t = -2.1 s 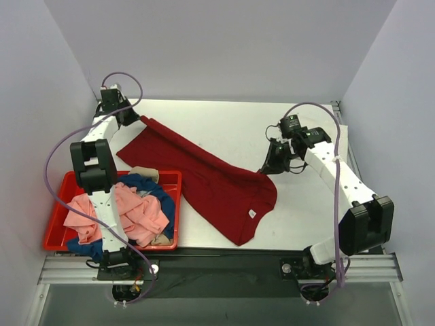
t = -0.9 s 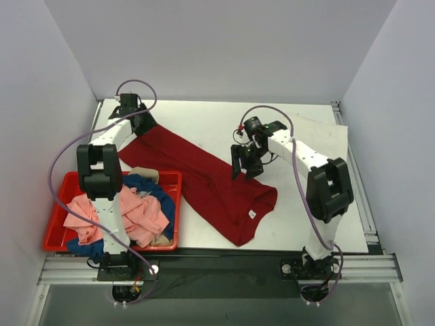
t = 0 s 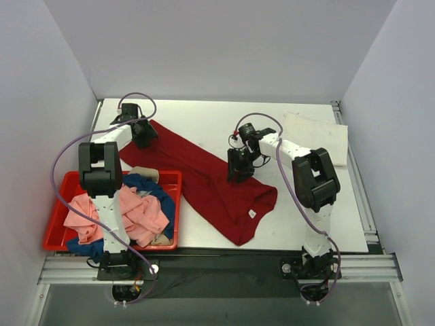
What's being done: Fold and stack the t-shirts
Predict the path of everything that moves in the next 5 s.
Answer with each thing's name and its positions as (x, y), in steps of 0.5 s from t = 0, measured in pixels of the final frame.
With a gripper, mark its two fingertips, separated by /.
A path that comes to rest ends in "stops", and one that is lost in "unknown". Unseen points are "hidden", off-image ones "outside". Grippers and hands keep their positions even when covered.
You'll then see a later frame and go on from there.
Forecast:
dark red t-shirt: (203, 181) (203, 181) (203, 181) (203, 181) (203, 182) (204, 184) (205, 185) (205, 184) (203, 166) (202, 161) (201, 160)
robot's left gripper: (150, 145)/(158, 138) (150, 144)/(158, 138) (150, 145)/(158, 138) (149, 145)/(157, 139) (149, 147)/(157, 141) (149, 148)/(158, 142) (163, 142)/(172, 137) (163, 148)/(172, 143) (151, 137)/(161, 132) (162, 144)/(171, 140) (162, 147)/(171, 143)
robot's right gripper: (228, 181)/(236, 181) (228, 181)/(233, 182) (228, 182)/(230, 183) (213, 186)/(215, 186) (194, 195)/(200, 194) (215, 181)/(229, 180) (252, 192)/(259, 193) (256, 195)/(262, 196) (251, 158)/(258, 159) (243, 137)/(256, 141) (235, 167)/(248, 171)

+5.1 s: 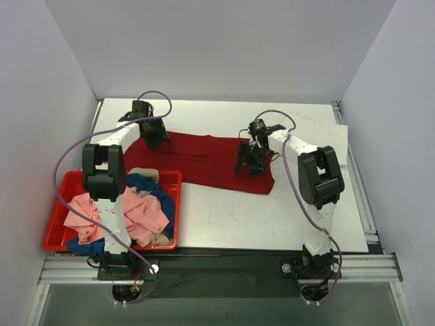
dark red t-shirt: (201, 160) (199, 155) (201, 143) (201, 143) (204, 142) (215, 141) (224, 147) (232, 158) (231, 171) stops
robot's left gripper: (161, 147)/(171, 142) (159, 144)/(168, 140) (157, 141)/(167, 137) (156, 146)/(166, 142) (160, 150)/(169, 146) (184, 154)/(194, 150) (205, 173)/(214, 168) (219, 192)/(229, 185) (234, 194)/(243, 185) (232, 158)/(242, 150) (231, 151)/(241, 147)
robot's right gripper: (236, 172)/(249, 176) (241, 160)/(253, 165) (245, 131)/(256, 138) (240, 132)/(252, 140) (242, 140)/(254, 147) (249, 137)/(261, 143) (255, 135)/(267, 141) (256, 139)/(268, 145) (254, 140)/(267, 146) (252, 139)/(266, 145) (251, 149)/(264, 153)

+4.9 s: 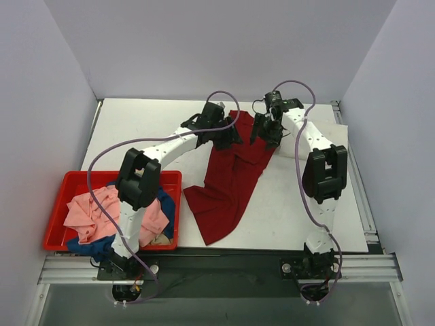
dark red t-shirt: (231, 174) (228, 172) (226, 168) (225, 163) (225, 163) (225, 164) (227, 171) (230, 177) stops
robot's left gripper: (232, 148)/(242, 143) (228, 155)/(238, 151) (217, 145)/(227, 140) (218, 134)/(228, 129) (200, 133)/(212, 130) (187, 151)/(200, 147) (184, 151)/(197, 148) (190, 169)/(203, 168) (188, 205)/(202, 207) (187, 219)/(200, 221) (189, 227)/(202, 229)
robot's right gripper: (252, 145)/(265, 149) (252, 156)/(264, 160) (243, 143)/(254, 149) (239, 137)/(250, 144) (216, 179)/(230, 179) (206, 223)/(219, 221) (213, 230)/(225, 230) (237, 235)/(251, 235) (251, 235)/(263, 235) (250, 246)/(260, 247) (250, 247)/(257, 248)

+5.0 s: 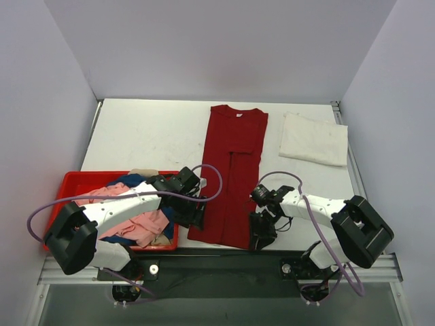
dark red t-shirt: (230, 177) (231, 177) (231, 177) (232, 176) (234, 175) (235, 172) (236, 162) (236, 157) (236, 155) stops
robot's left gripper: (189, 227)/(202, 229) (191, 232)/(204, 234) (189, 235)/(199, 237) (195, 241)/(195, 241) (197, 243)/(197, 243) (203, 212)/(203, 212) (206, 184)/(206, 184) (208, 161)/(208, 161) (208, 151)/(209, 151) (195, 160)/(207, 158) (197, 183)/(207, 181)
robot's right gripper: (250, 247)/(257, 248) (254, 248)/(256, 249) (256, 249)/(258, 249) (257, 249)/(259, 250) (261, 250)/(263, 251) (262, 226)/(264, 227) (267, 193)/(269, 193) (264, 170)/(266, 171) (267, 161)/(268, 161) (257, 151)/(270, 155) (258, 183)/(269, 186)

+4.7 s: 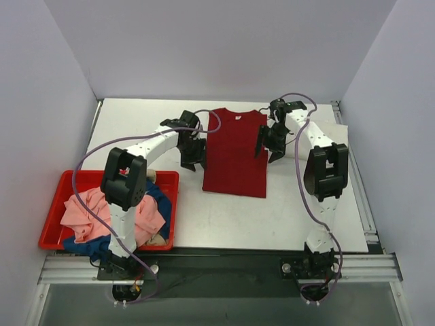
dark red t-shirt: (236, 153) (236, 153) (236, 153) (236, 154) (236, 154) (236, 155) (236, 158) (236, 163) (230, 177) (230, 180) (229, 176)
robot's left gripper: (195, 170)/(206, 169) (199, 184)/(209, 182) (200, 185)/(211, 183) (202, 187)/(212, 185) (201, 191)/(209, 190) (204, 192)/(206, 192) (204, 192)/(204, 192) (199, 190)/(199, 190) (193, 200)/(193, 200) (194, 181)/(194, 181) (196, 162)/(196, 162)
robot's right gripper: (256, 158)/(269, 162) (260, 187)/(270, 190) (261, 194)/(270, 197) (262, 196)/(266, 197) (262, 197)/(265, 198) (262, 198)/(264, 198) (263, 199)/(265, 200) (267, 202)/(269, 202) (270, 207)/(272, 208) (270, 182)/(272, 182) (265, 159)/(267, 160)

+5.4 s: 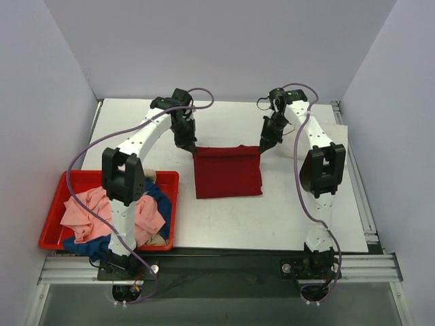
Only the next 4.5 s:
dark red t-shirt: (228, 172) (227, 171) (226, 171) (226, 171) (226, 171) (227, 171) (229, 171) (231, 171) (262, 151) (284, 137)
robot's left gripper: (195, 153)/(195, 153) (181, 144)/(195, 141) (183, 165)/(198, 161) (188, 171)/(201, 166) (194, 172)/(197, 171) (196, 172)/(196, 172) (197, 172)/(197, 172) (194, 173)/(203, 169) (191, 175)/(202, 170) (190, 177)/(201, 172)
robot's right gripper: (261, 151)/(262, 152) (245, 137)/(264, 146) (250, 158)/(268, 166) (248, 165)/(265, 173) (250, 162)/(266, 170) (246, 159)/(260, 168) (233, 163)/(243, 169) (240, 168)/(242, 169) (275, 140)/(278, 141) (291, 126)/(294, 127)

